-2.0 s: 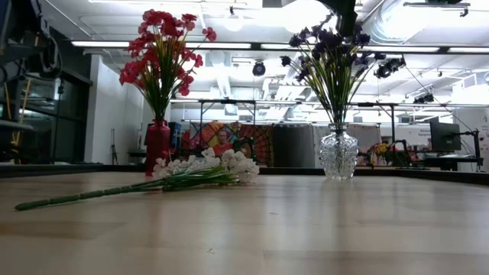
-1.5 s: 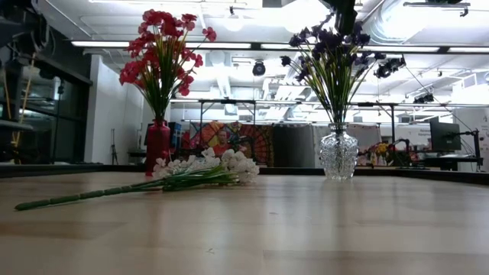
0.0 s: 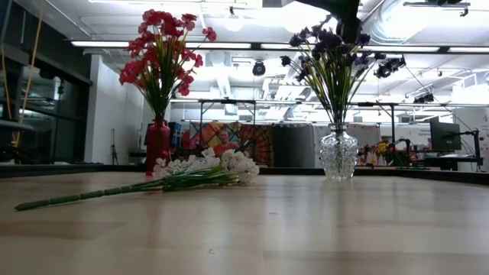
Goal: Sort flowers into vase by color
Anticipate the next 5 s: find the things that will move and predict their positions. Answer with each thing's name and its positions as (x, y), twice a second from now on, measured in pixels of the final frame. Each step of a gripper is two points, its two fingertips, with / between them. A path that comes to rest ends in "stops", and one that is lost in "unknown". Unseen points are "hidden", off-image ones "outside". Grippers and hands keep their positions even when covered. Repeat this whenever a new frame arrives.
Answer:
robot's left gripper: outside outside outside (209, 89)/(222, 79) (175, 160)/(195, 155) (174, 182)/(190, 179) (192, 146)/(193, 146) outside outside outside outside
robot's right gripper: outside outside/(303, 4) outside outside outside outside outside outside outside outside outside

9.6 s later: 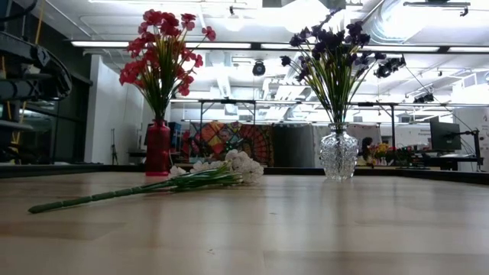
robot's right gripper: outside outside outside outside outside outside outside outside outside outside outside/(42, 54)

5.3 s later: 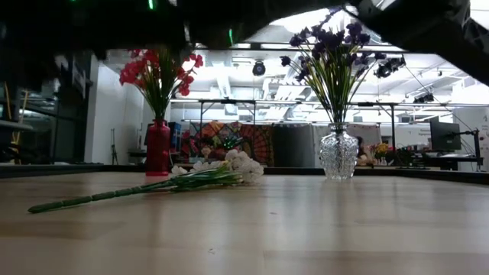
robot's left gripper: outside outside outside outside outside outside outside outside (232, 50)/(243, 25) (172, 153)/(188, 149) (175, 174)/(192, 170)

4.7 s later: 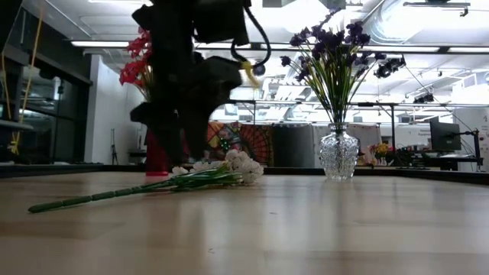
robot's left gripper: (173, 164)/(191, 160) (169, 188)/(186, 187) (189, 157)/(190, 157) outside outside outside outside outside outside outside outside

